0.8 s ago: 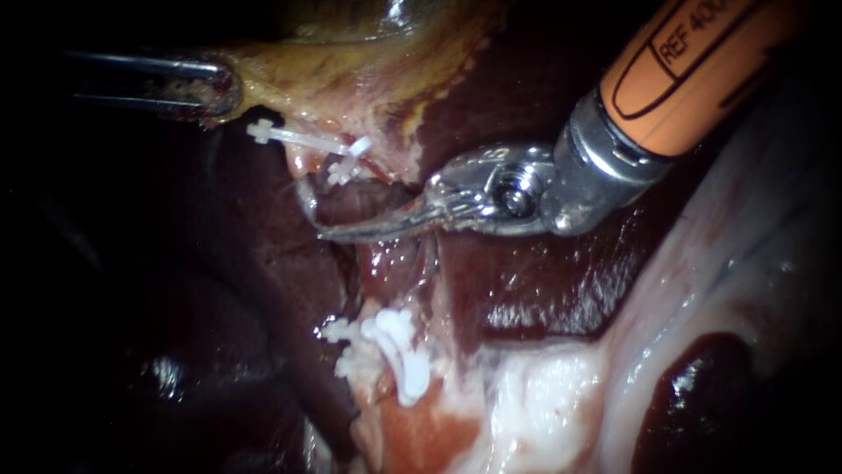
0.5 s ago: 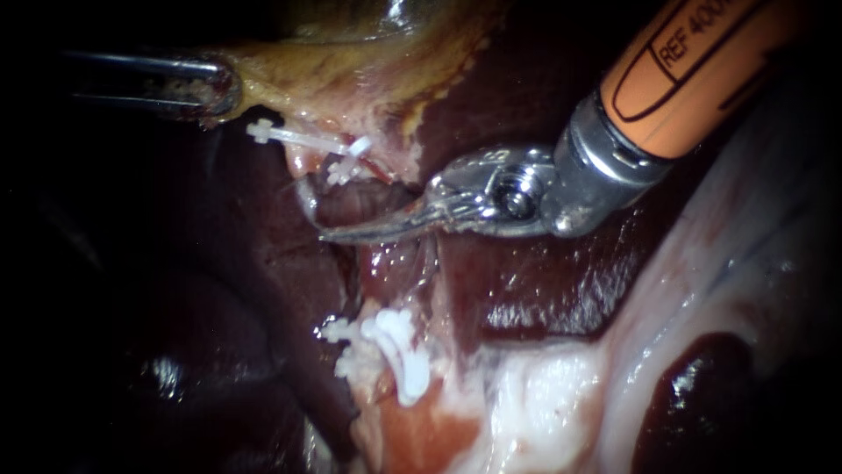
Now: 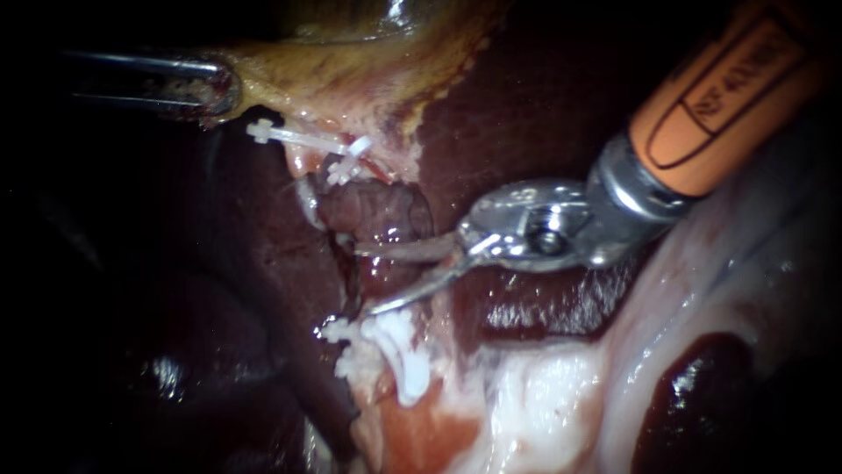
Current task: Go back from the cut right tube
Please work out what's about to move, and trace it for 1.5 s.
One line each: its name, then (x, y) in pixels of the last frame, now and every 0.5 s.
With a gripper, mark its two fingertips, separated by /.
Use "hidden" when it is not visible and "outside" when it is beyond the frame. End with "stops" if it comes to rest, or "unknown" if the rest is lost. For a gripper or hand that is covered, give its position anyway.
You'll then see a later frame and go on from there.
yellow-green gallbladder with clipped tube stumps: (368, 68) (368, 68) (385, 77) (399, 84)
left gripper (forceps): (234, 79)/(232, 103) (234, 79)/(232, 103) (285, 107)/(282, 131) (325, 129)/(322, 154)
right gripper (curved scissors): (350, 248)/(364, 313) (505, 242)/(509, 327) (518, 238)/(521, 321) (529, 234)/(530, 317)

